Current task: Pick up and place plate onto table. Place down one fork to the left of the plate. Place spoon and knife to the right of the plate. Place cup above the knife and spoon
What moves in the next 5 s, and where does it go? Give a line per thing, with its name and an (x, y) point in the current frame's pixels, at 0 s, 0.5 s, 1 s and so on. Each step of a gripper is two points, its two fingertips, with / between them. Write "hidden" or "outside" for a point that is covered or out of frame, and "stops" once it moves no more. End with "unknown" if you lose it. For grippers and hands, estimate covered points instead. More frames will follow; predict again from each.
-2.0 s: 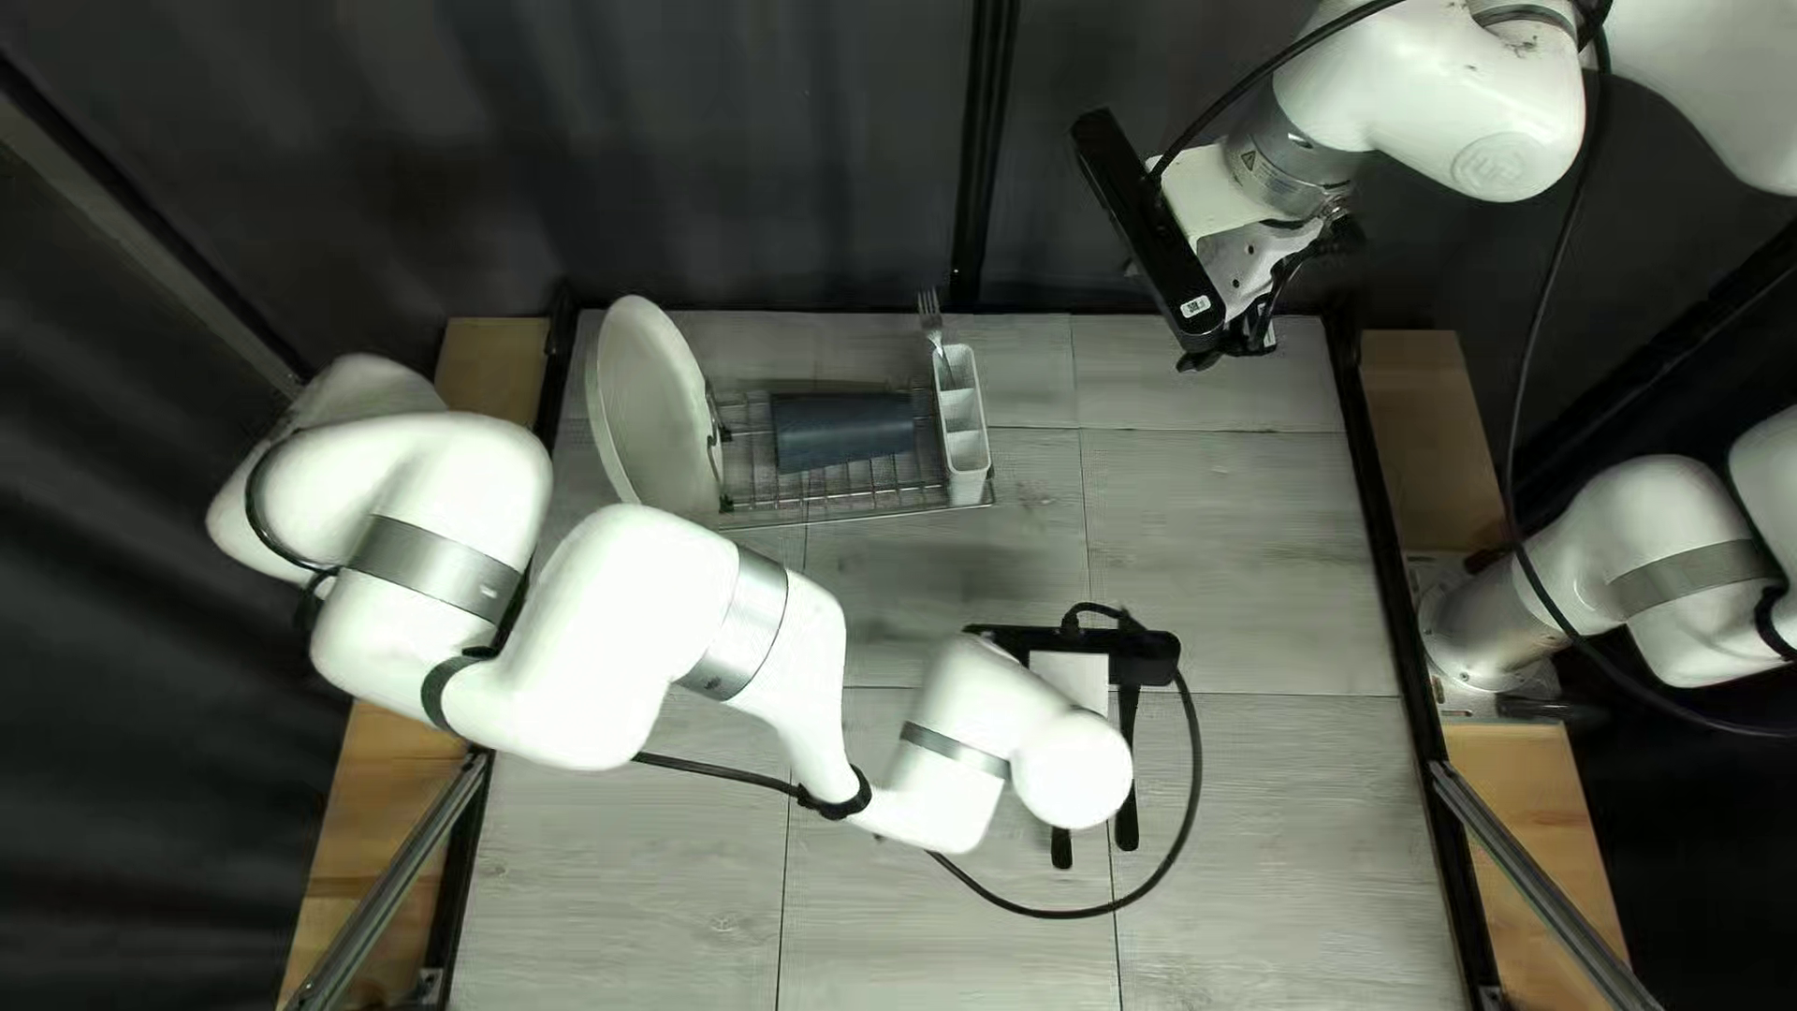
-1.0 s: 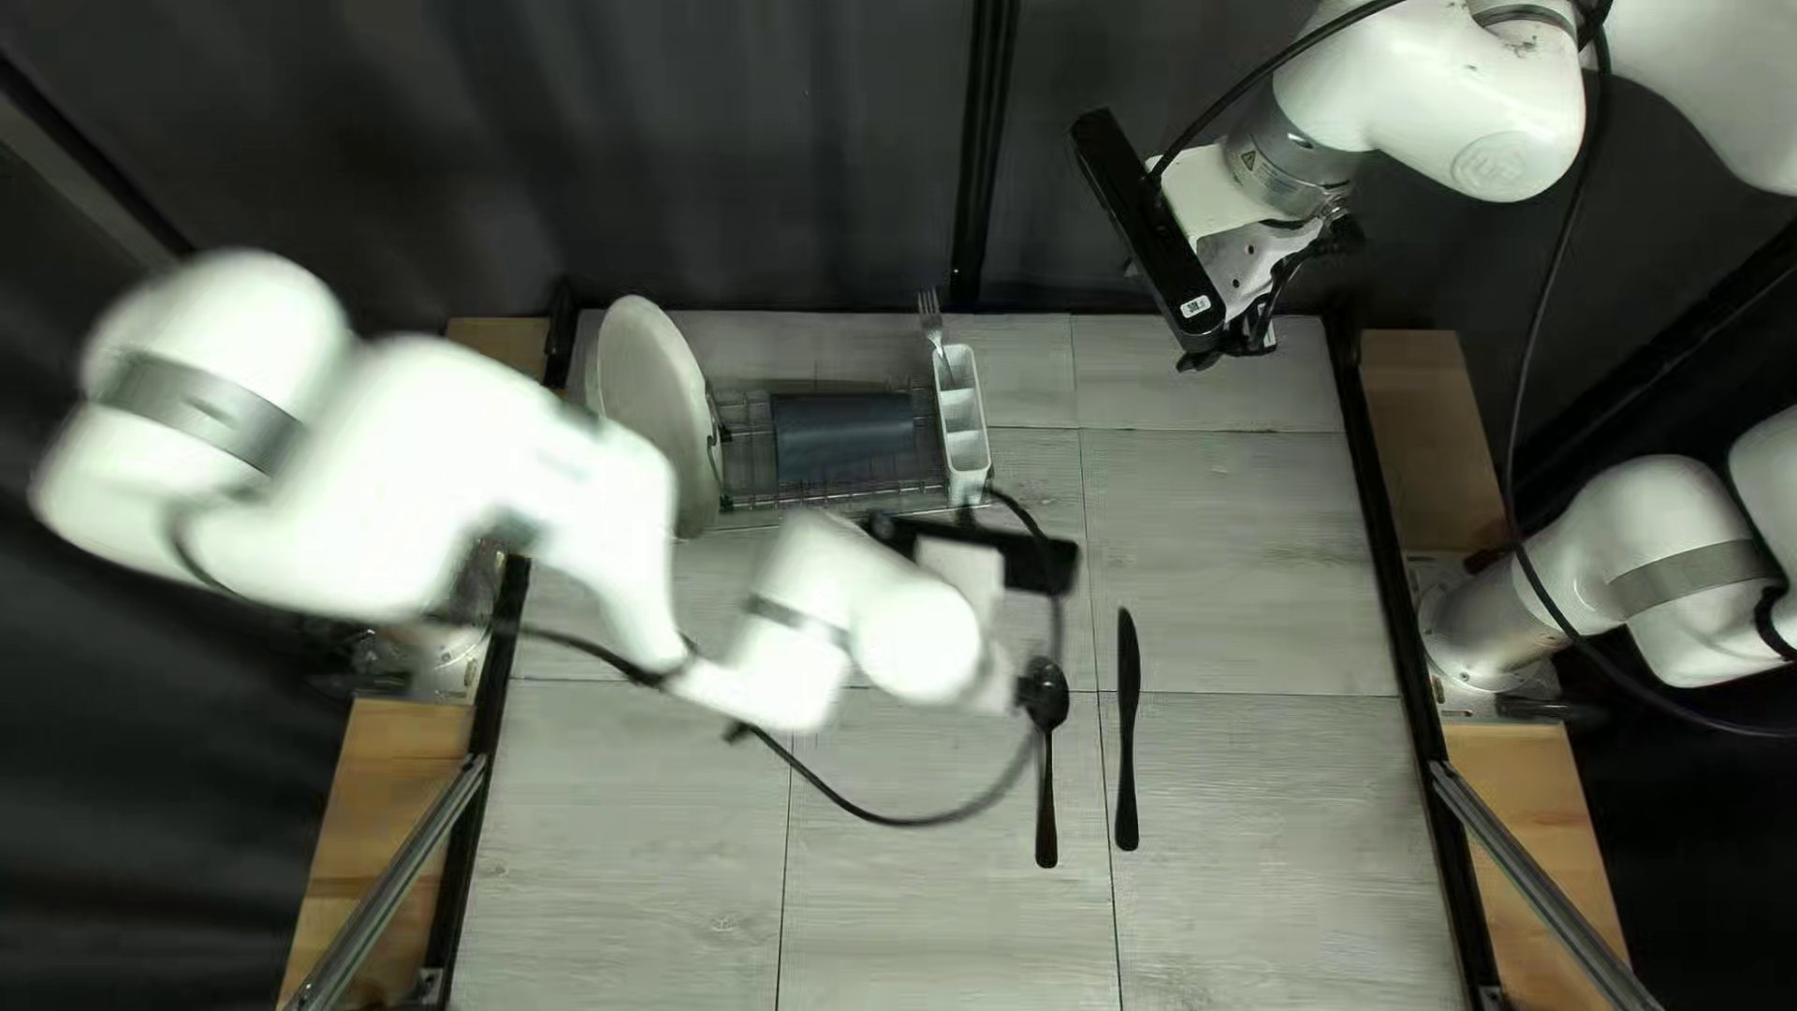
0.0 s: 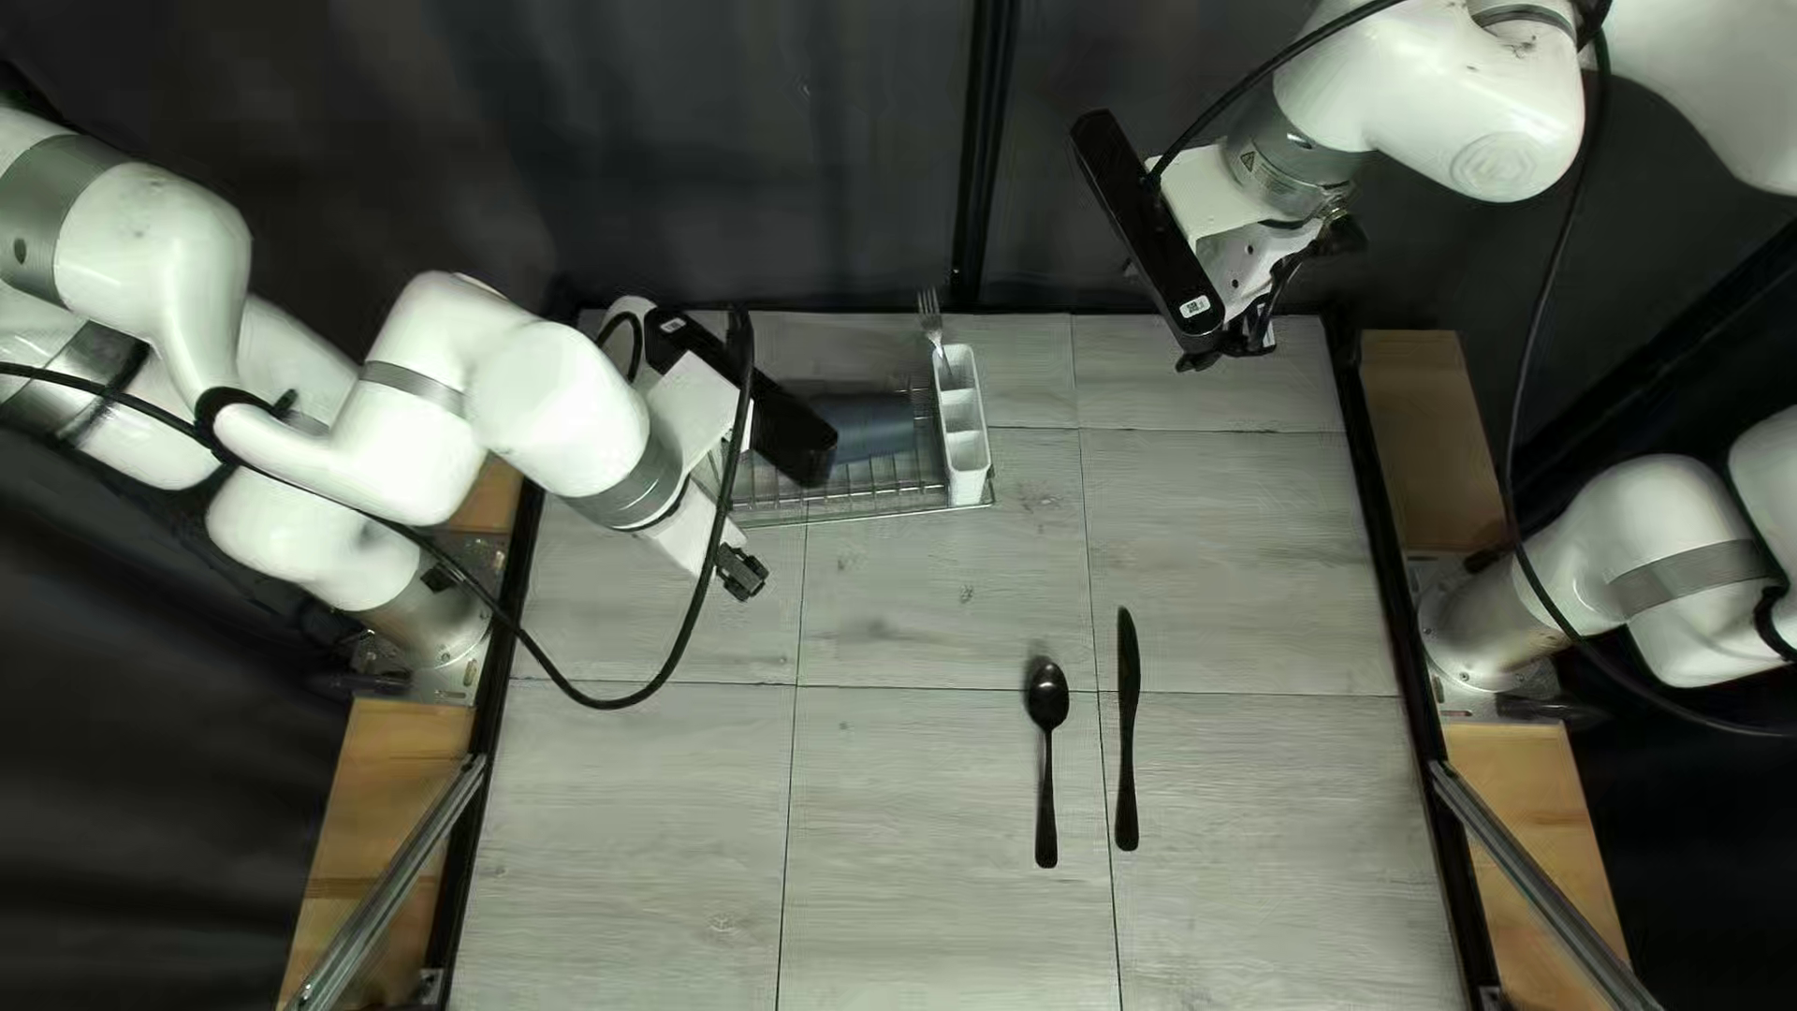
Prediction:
black spoon: (1045, 755) (1045, 755) (1045, 755) (1045, 755) (1045, 755) (1045, 755) (1045, 755) (1045, 755) (1048, 757) (1106, 755) (1162, 749)
robot's left gripper: (672, 518)/(746, 585) (603, 452)/(629, 544) (593, 448)/(612, 542) stops
robot's right gripper: (1192, 356)/(1140, 266) (1192, 356)/(1140, 266) (1192, 356)/(1140, 267) (1155, 559)/(1083, 474) (1116, 711)/(1030, 645) (1106, 757)/(1014, 712) (1091, 784)/(998, 773) (1077, 777)/(1002, 774) (1048, 769)/(1048, 769) (1081, 768)/(1081, 768) (1199, 756)/(1199, 756)

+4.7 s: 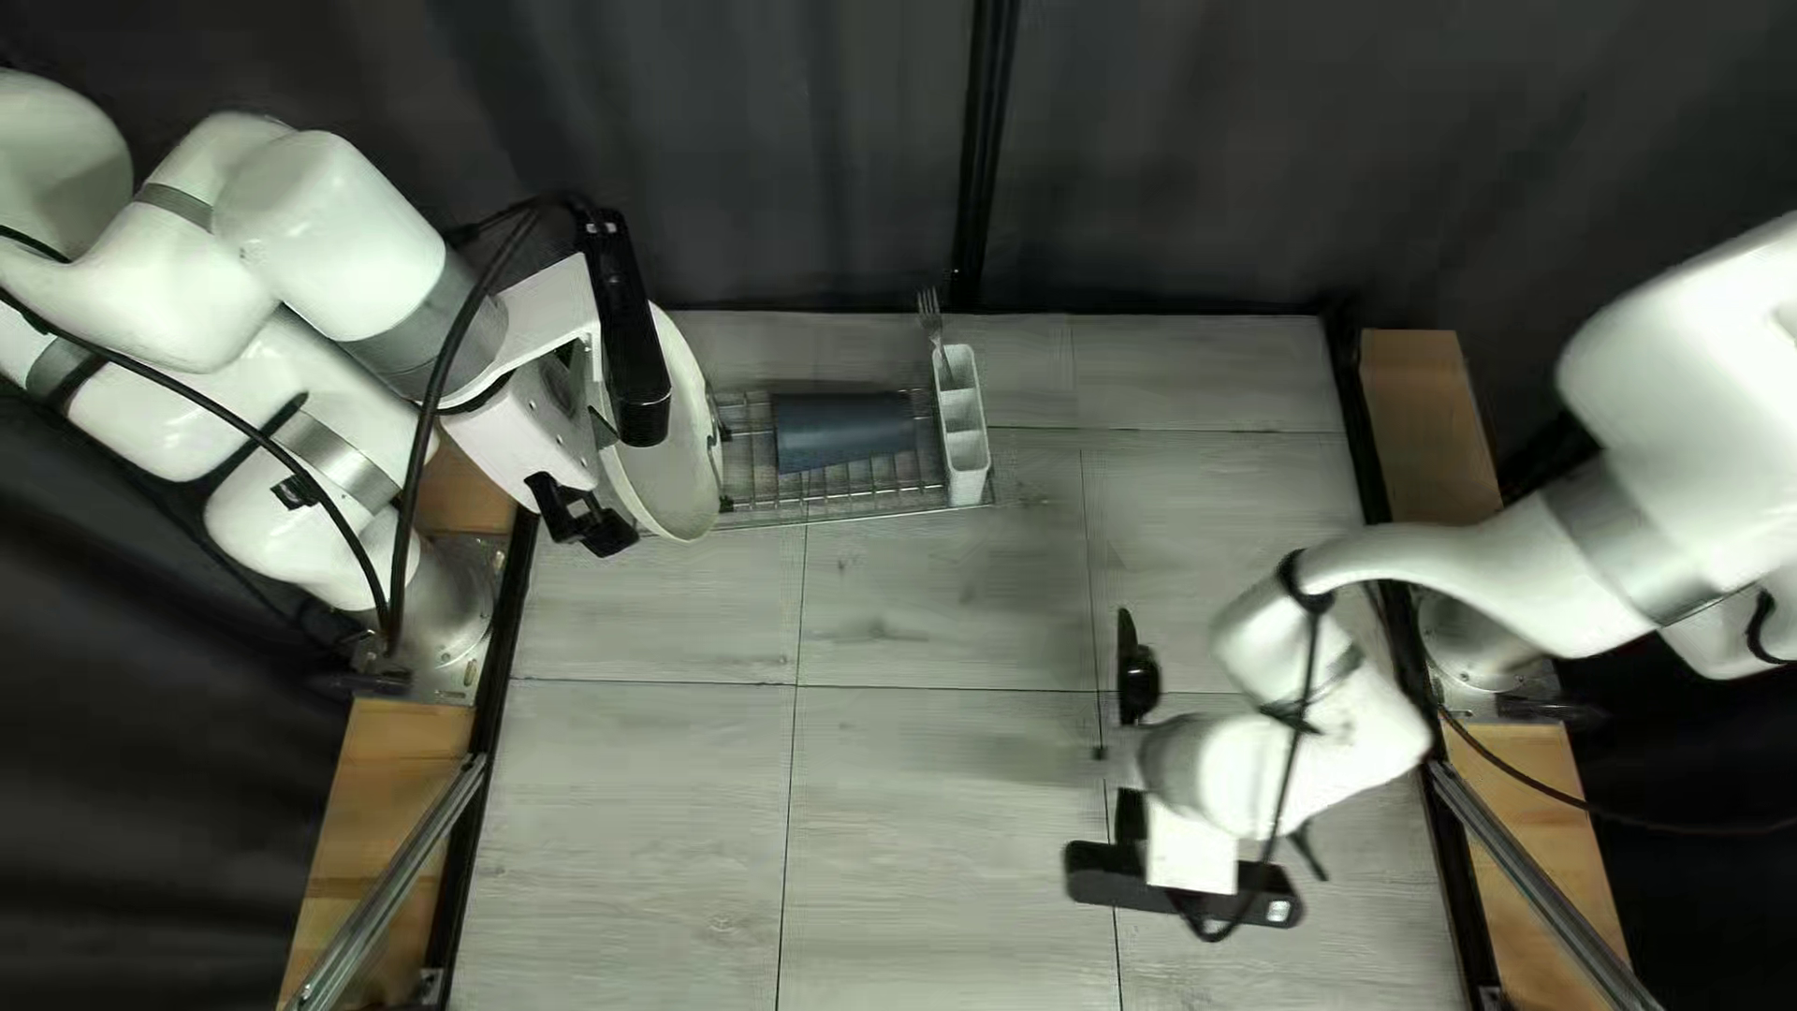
black spoon: (1140, 753) (1175, 746) stops
robot's left gripper: (593, 448)/(612, 542) (593, 448)/(612, 542) (593, 448)/(612, 542) (593, 448)/(612, 542) (593, 448)/(612, 542) (593, 448)/(612, 542) (593, 448)/(612, 542) (593, 448)/(612, 542) (597, 401)/(605, 505) (595, 357)/(602, 455) (578, 342)/(637, 412)
robot's right gripper: (1134, 759)/(1134, 759) (1195, 756)/(1195, 756) (1235, 756)/(1142, 748) (1236, 682)/(1137, 654) (1197, 562)/(1107, 511) (1195, 491)/(1110, 435) (1238, 380)/(1173, 311) (1292, 335)/(1245, 252) stops

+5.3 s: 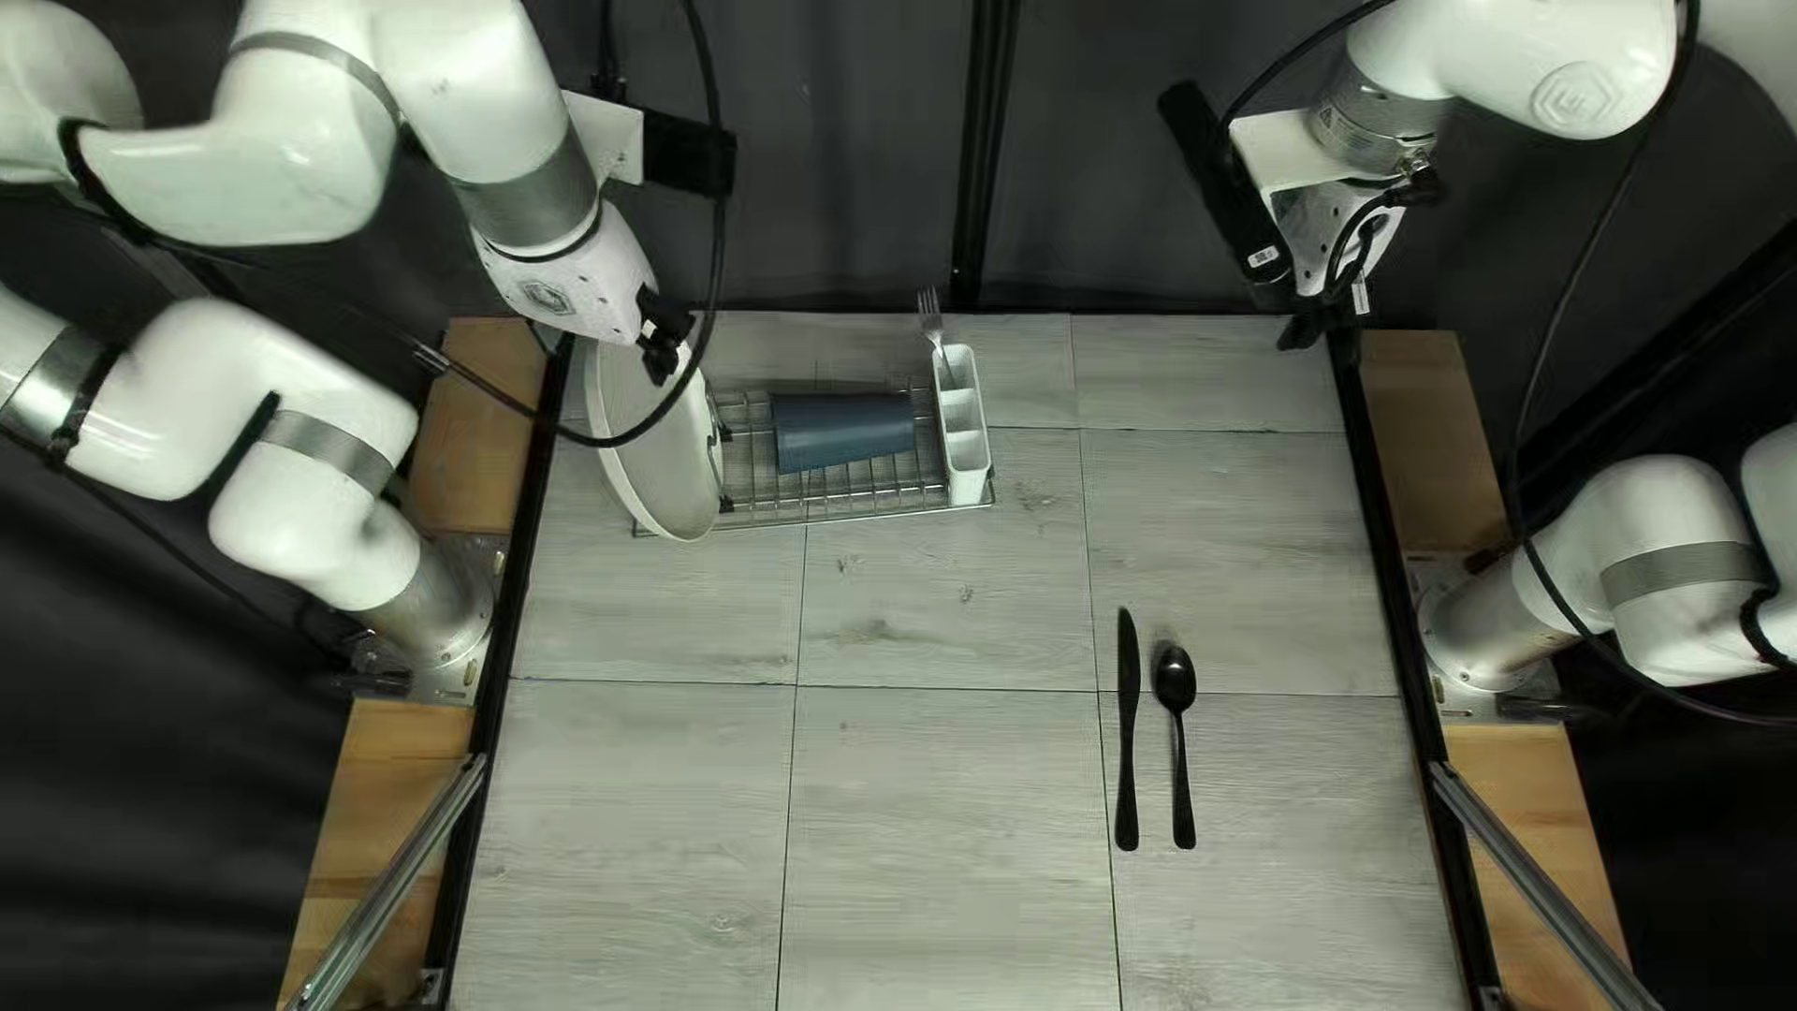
white plate: (654, 418) (654, 418) (652, 420) (650, 432) (673, 467) (773, 580) (861, 679) (939, 717) (960, 712) (970, 720) (974, 734)
robot's left gripper: (555, 334)/(659, 367) (541, 350)/(645, 373) (596, 395)/(596, 395) (558, 343)/(558, 343) (581, 419)/(581, 419) (668, 528)/(668, 528) (763, 639)/(763, 639) (839, 694)/(839, 694) (859, 696)/(859, 696) (864, 706)/(864, 706) (854, 719)/(877, 717)

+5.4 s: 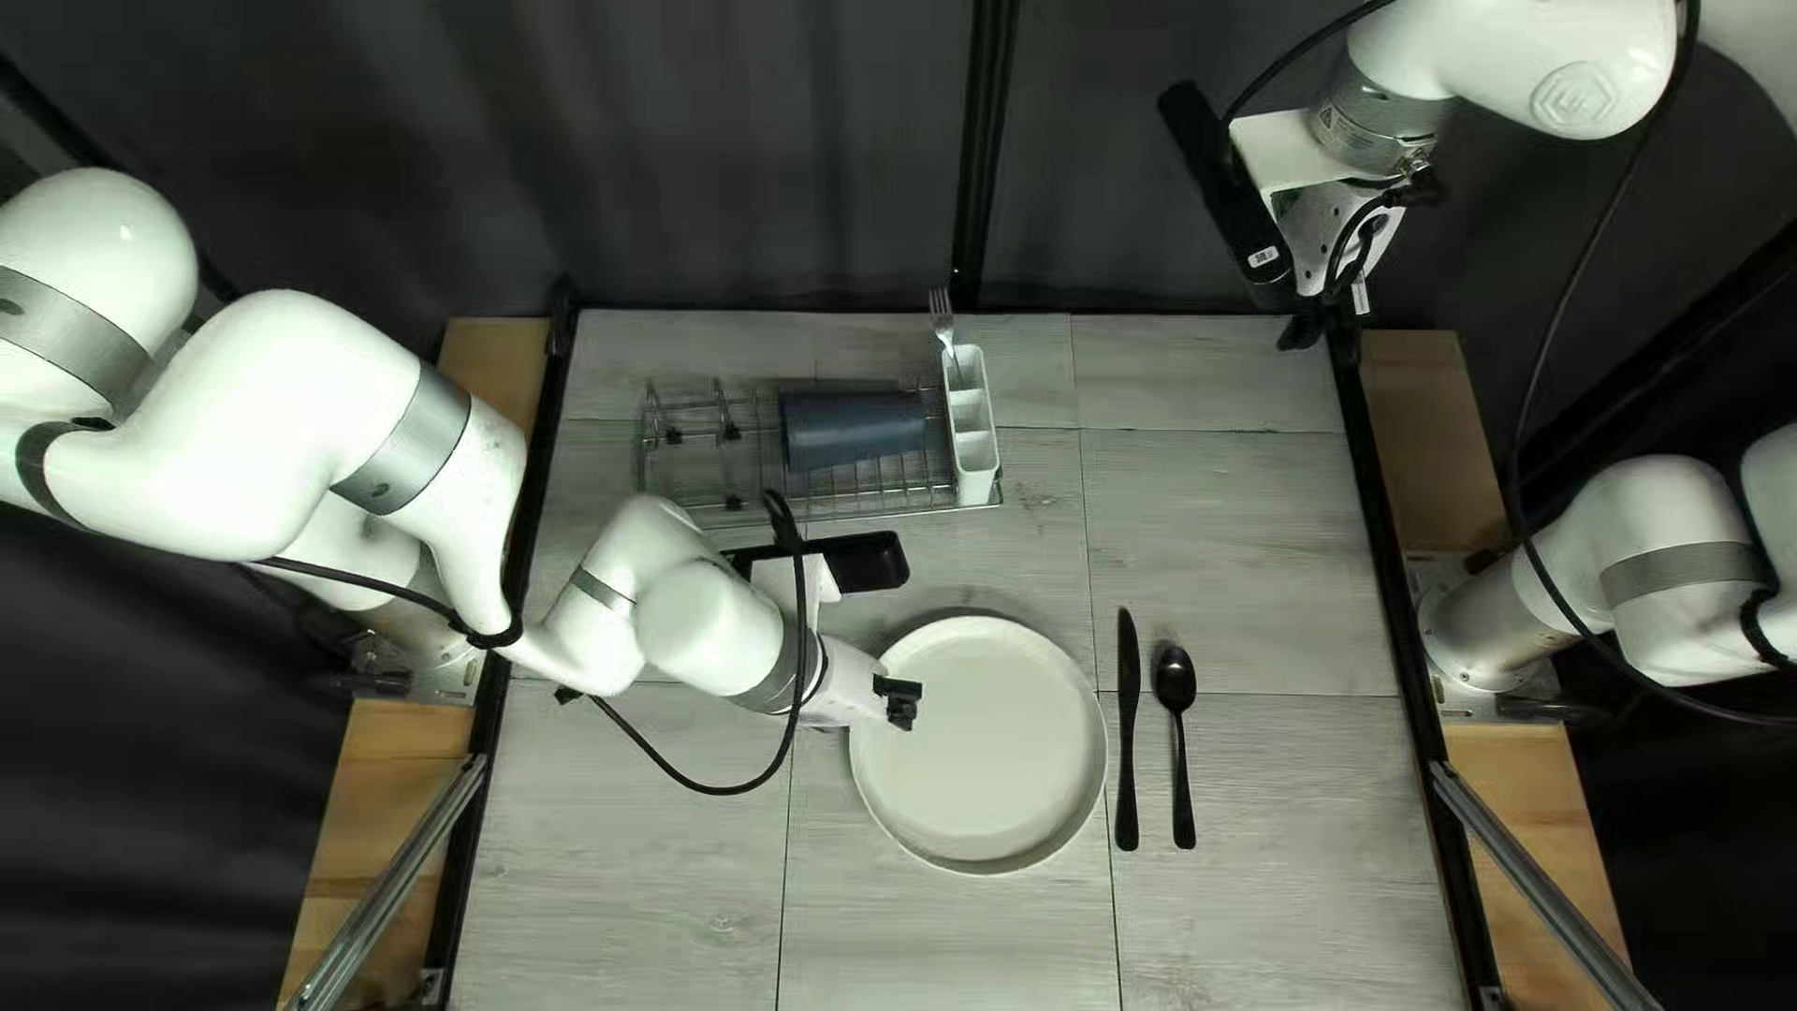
robot's left gripper: (814, 717)/(903, 713) (791, 684)/(887, 697) (788, 620)/(875, 661) (775, 575)/(857, 624) (762, 464)/(820, 533) (764, 424)/(815, 496) (783, 388)/(815, 467) (804, 356)/(827, 434) (829, 352)/(837, 430) (852, 376)/(858, 451) (851, 426)/(851, 426)

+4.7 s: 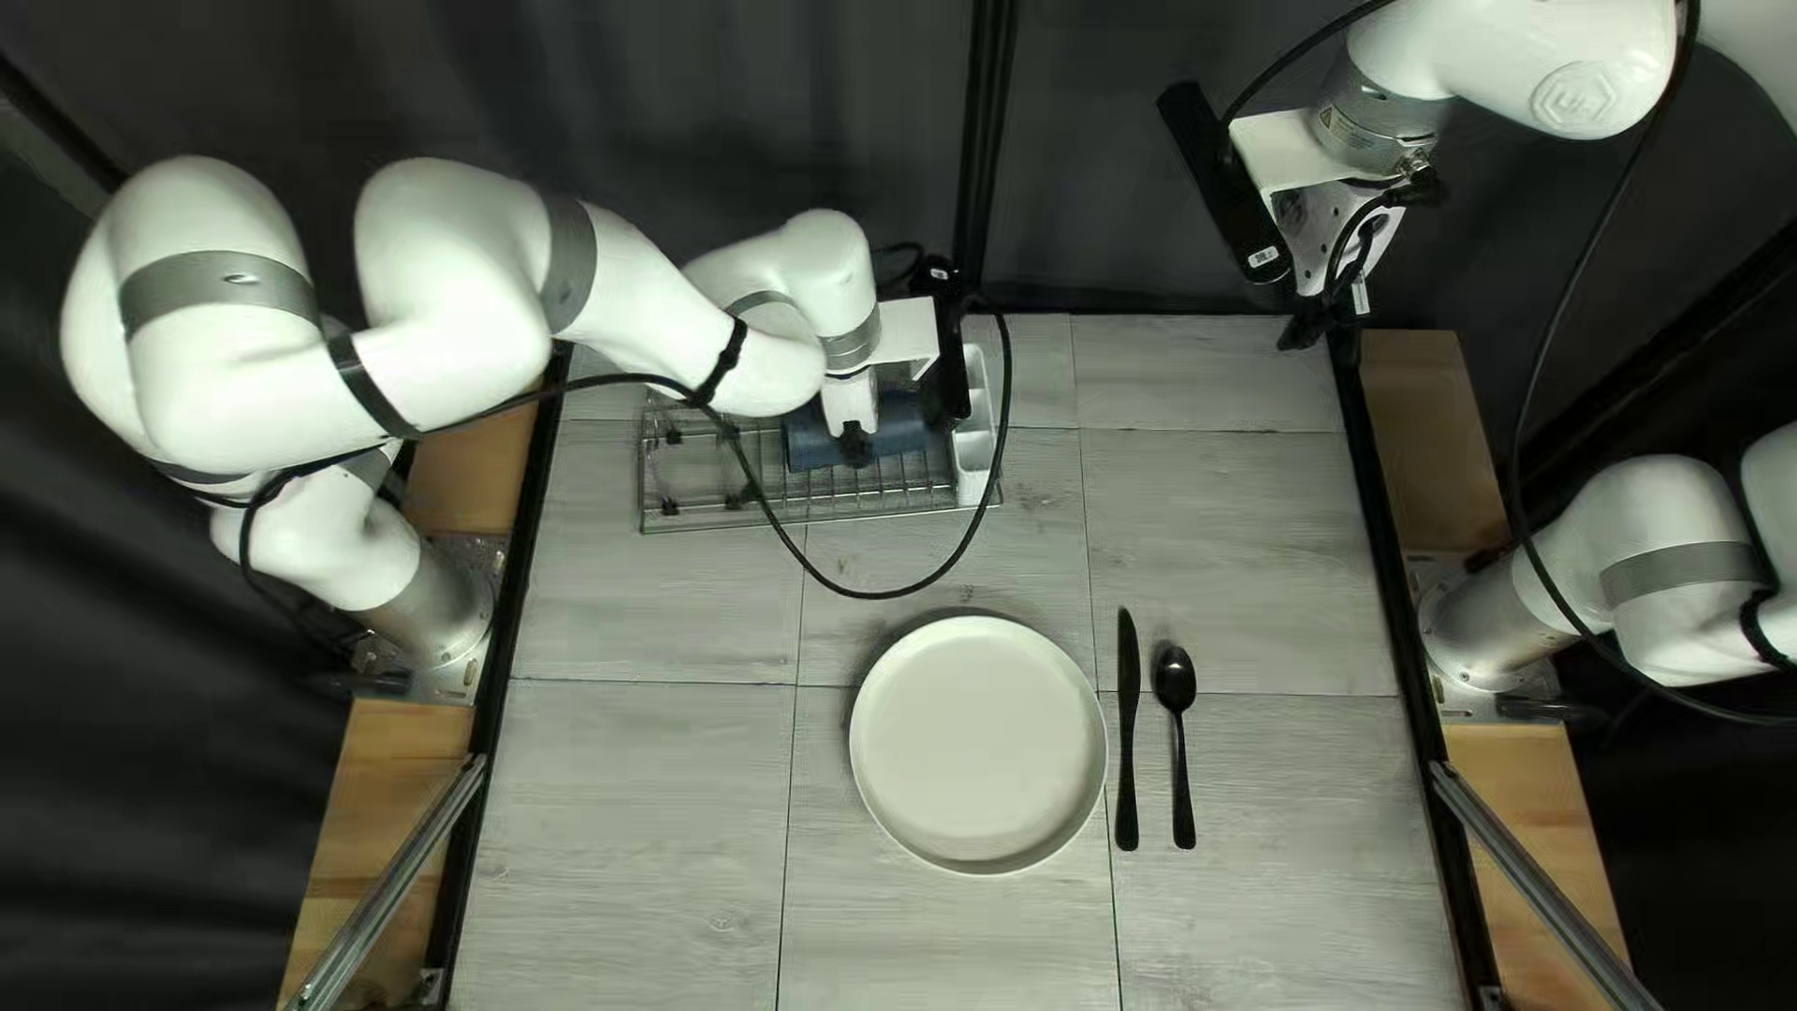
dark blue cup: (854, 430) (851, 439) (853, 541) (856, 643) (802, 644) (779, 635) (812, 646) (839, 660) (829, 654) (815, 646) (810, 645)
robot's left gripper: (854, 386)/(860, 459) (845, 430)/(845, 430) (834, 443)/(834, 443) (900, 649)/(900, 649) (878, 593)/(883, 695) (798, 505)/(804, 596) (809, 510)/(802, 583) (852, 543)/(838, 607) (869, 548)/(853, 616) (881, 548)/(867, 617) (854, 544)/(841, 607)

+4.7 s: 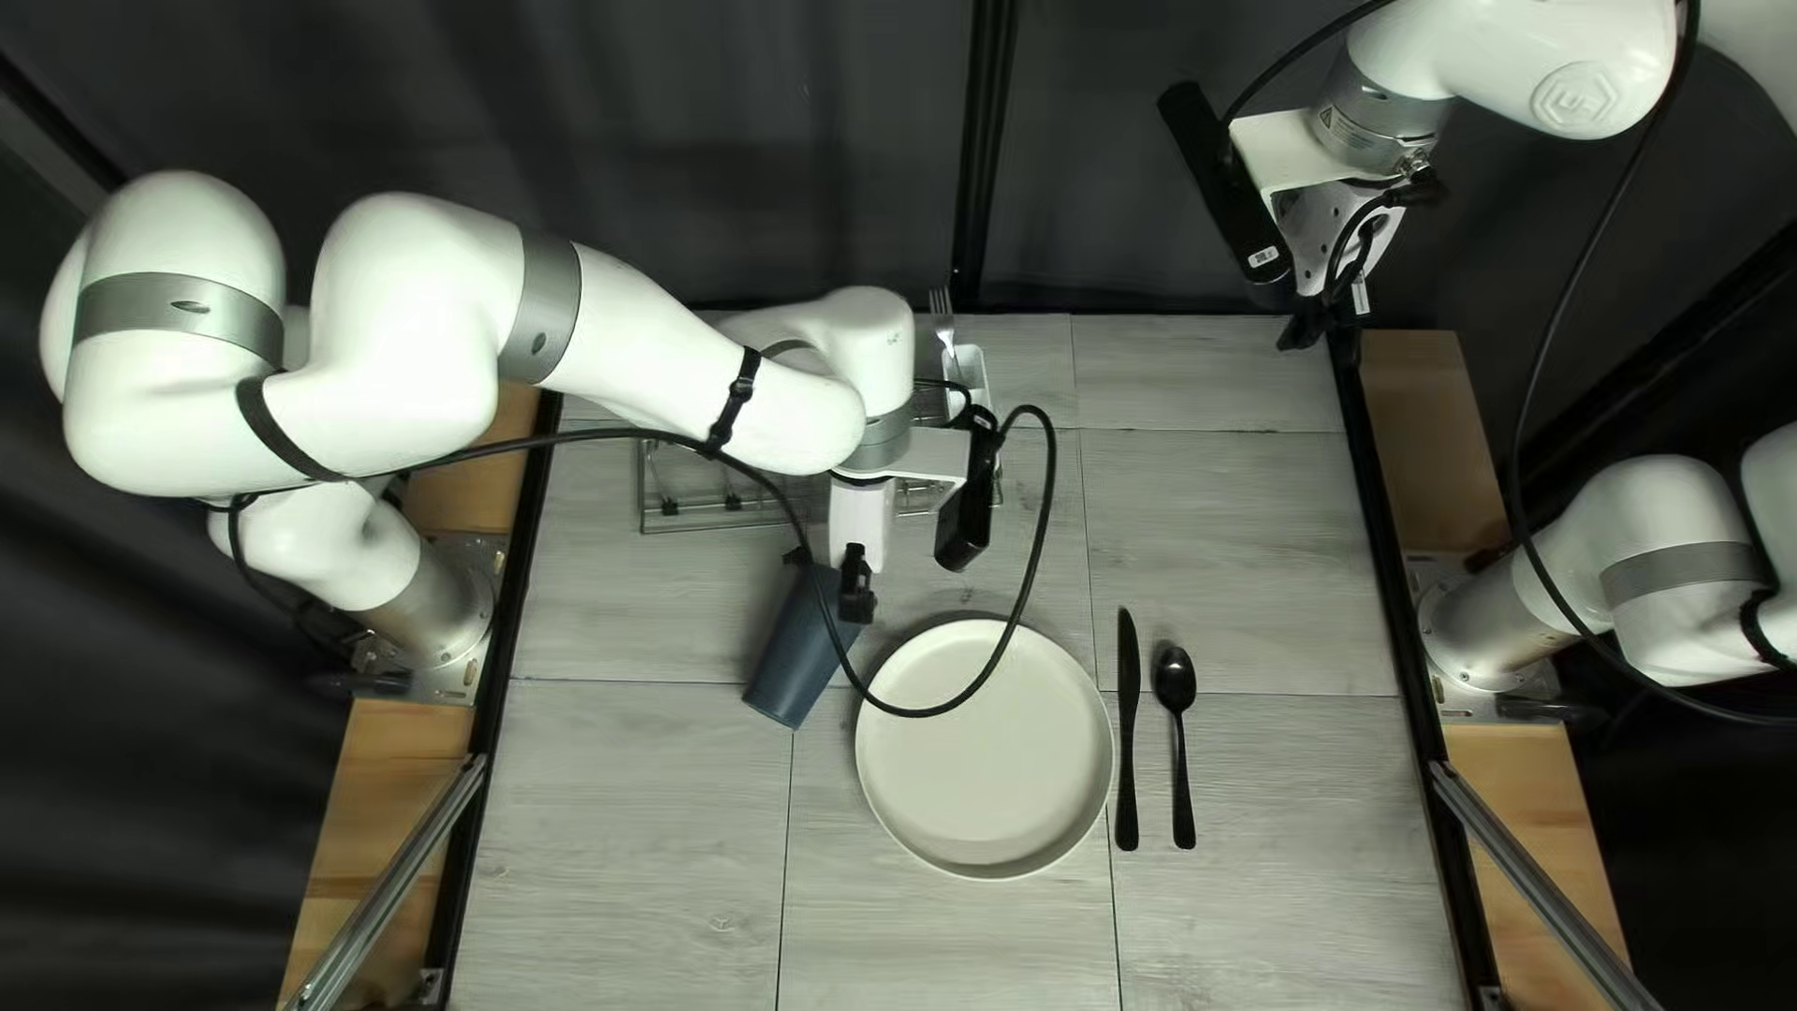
dark blue cup: (809, 643) (811, 646) (814, 667) (801, 722) (800, 725) (800, 725) (800, 725) (794, 688) (788, 648) (781, 609) (828, 575)
robot's left gripper: (870, 545)/(857, 612) (850, 556)/(837, 617) (837, 623)/(837, 623) (781, 597)/(759, 678) (785, 580)/(765, 655) (809, 586)/(790, 649) (819, 624)/(800, 683) (809, 688)/(809, 688) (791, 690)/(791, 690) (769, 630)/(769, 630) (822, 597)/(822, 597)

